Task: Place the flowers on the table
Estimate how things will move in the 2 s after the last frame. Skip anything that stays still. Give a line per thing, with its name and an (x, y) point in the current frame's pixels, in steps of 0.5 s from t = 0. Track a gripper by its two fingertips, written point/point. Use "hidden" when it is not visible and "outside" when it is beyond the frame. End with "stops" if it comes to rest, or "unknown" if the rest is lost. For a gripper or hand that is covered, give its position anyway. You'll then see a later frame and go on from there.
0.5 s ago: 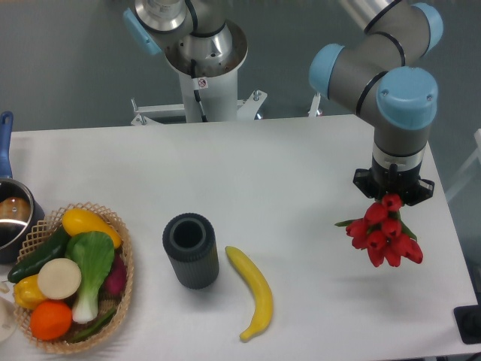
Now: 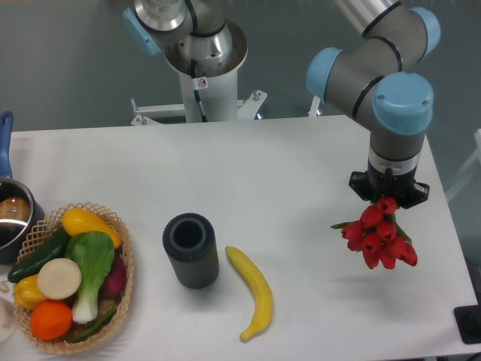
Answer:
bunch of red tulips: (380, 232) (351, 242) (338, 247) (333, 261) (333, 261)
gripper: (385, 208)/(385, 208) (356, 218)/(356, 218) (370, 226)/(328, 213) (370, 223)/(329, 211) (409, 210)/(363, 204)

